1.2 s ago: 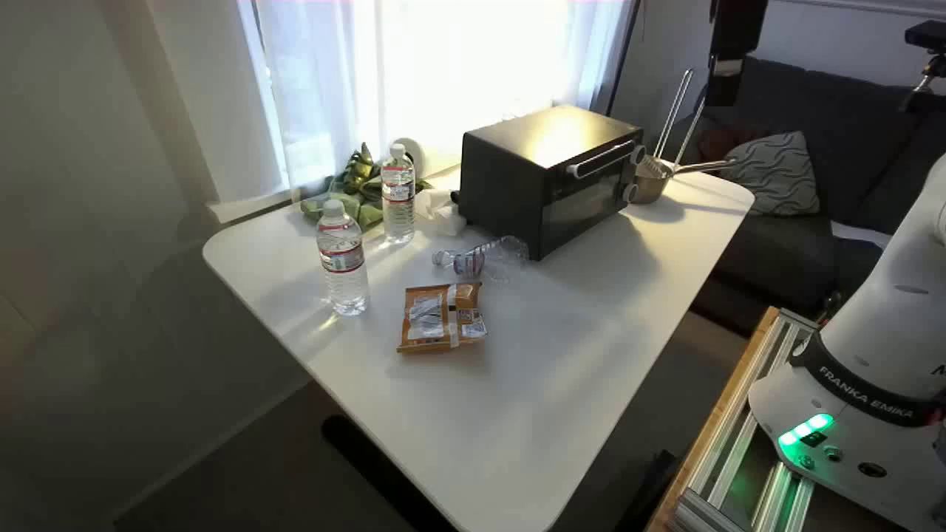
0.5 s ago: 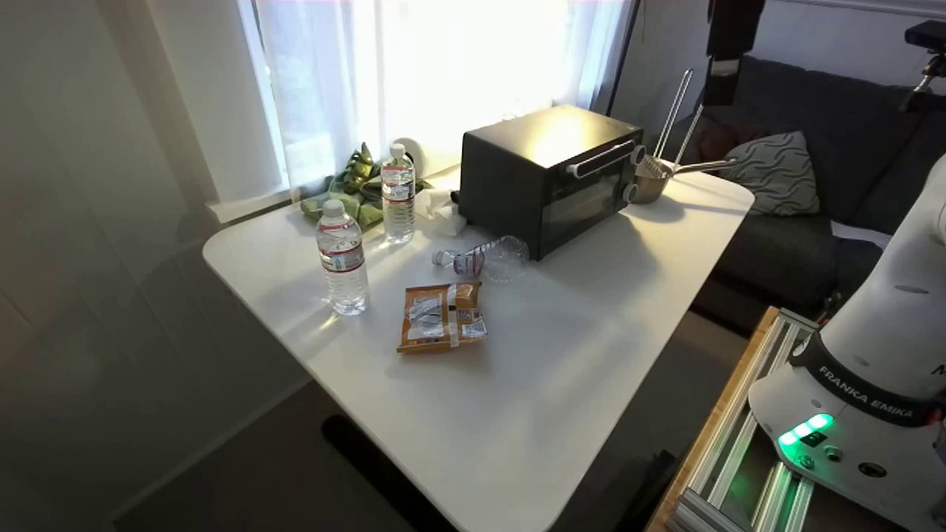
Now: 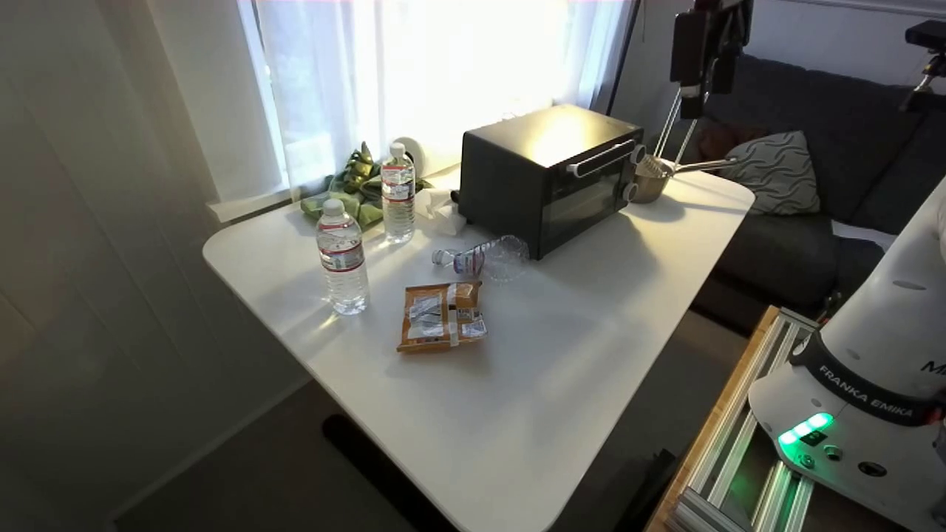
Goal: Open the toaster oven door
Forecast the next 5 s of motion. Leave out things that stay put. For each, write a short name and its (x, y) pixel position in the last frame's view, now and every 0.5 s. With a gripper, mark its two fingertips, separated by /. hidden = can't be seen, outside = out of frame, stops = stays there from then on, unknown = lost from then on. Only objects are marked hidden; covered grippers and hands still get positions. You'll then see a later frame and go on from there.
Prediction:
toaster oven door: (585, 194) (585, 194) (585, 194) (585, 194) (585, 194) (585, 194) (586, 194) (587, 195) (588, 195) (604, 210) (614, 234)
gripper: (722, 92)/(693, 116) (691, 122)/(648, 135) (632, 118)/(607, 124) (601, 133)/(598, 134) (603, 141)/(603, 141) (603, 146)/(603, 146) (603, 147)/(603, 147) (604, 150)/(603, 151) (610, 155)/(610, 155) (647, 188)/(646, 188) (662, 227)/(662, 227)

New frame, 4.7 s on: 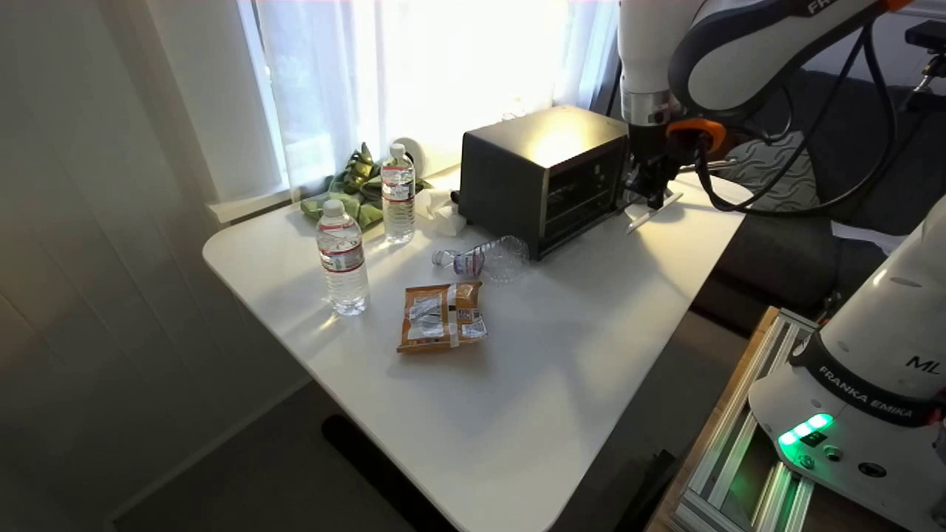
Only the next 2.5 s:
toaster oven door: (609, 220) (615, 239) (616, 253) stops
gripper: (654, 204)/(654, 204) (664, 234)/(664, 234) (663, 245)/(663, 245) (641, 205)/(640, 205) (635, 142)/(618, 147) (646, 116)/(613, 121)

